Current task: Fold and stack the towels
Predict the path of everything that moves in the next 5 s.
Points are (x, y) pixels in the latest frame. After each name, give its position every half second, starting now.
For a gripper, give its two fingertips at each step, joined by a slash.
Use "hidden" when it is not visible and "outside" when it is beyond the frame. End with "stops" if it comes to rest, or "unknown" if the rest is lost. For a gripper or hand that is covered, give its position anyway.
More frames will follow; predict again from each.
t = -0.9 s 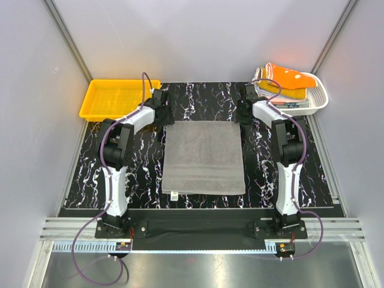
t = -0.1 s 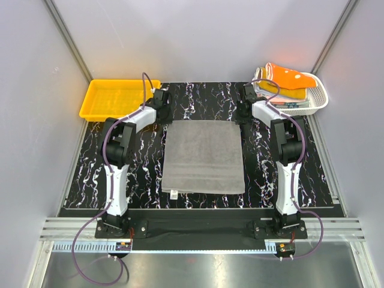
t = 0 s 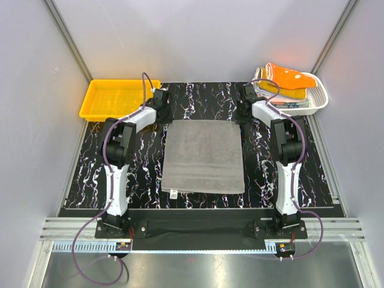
grey towel: (203, 157) (204, 151) (204, 145) (205, 150) (205, 154) (205, 157) (205, 159) (205, 159) (203, 162) stops
robot's left gripper: (170, 122)/(170, 122) (170, 108)/(170, 108) (166, 107)/(166, 107) (168, 138)/(168, 138) (166, 149)/(166, 149) (164, 156)/(164, 156) (165, 162)/(165, 162) (164, 159)/(164, 159) (163, 172)/(164, 172) (158, 159)/(166, 157) (171, 169)/(174, 168)
robot's right gripper: (238, 123)/(238, 123) (240, 107)/(240, 107) (244, 108)/(244, 108) (245, 141)/(245, 141) (245, 148)/(245, 148) (245, 156)/(245, 156) (245, 161)/(245, 161) (246, 158)/(246, 158) (245, 166)/(245, 166) (246, 158)/(250, 161) (234, 160)/(239, 162)

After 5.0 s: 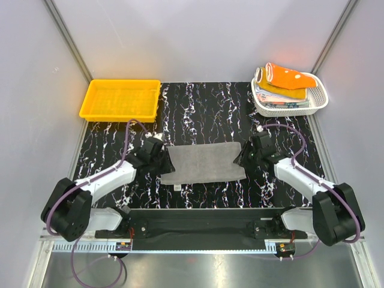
grey towel: (203, 163) (203, 163) (202, 163) (207, 151) (221, 121) (241, 94) (249, 82) (252, 76) (270, 78) (287, 80) (291, 82)
robot's left gripper: (171, 170)/(174, 169) (172, 174)/(174, 174) (171, 174)/(173, 173) (171, 171)/(175, 170) (158, 147)/(168, 146) (151, 148)/(161, 149) (153, 149)/(162, 149) stops
robot's right gripper: (234, 162)/(239, 164) (234, 160)/(245, 165) (231, 157)/(244, 160) (228, 156)/(228, 156) (241, 105)/(241, 105) (263, 72)/(263, 72) (267, 55)/(267, 55) (271, 48)/(271, 48) (291, 34)/(291, 34) (307, 67)/(327, 69) (298, 62)/(317, 67)

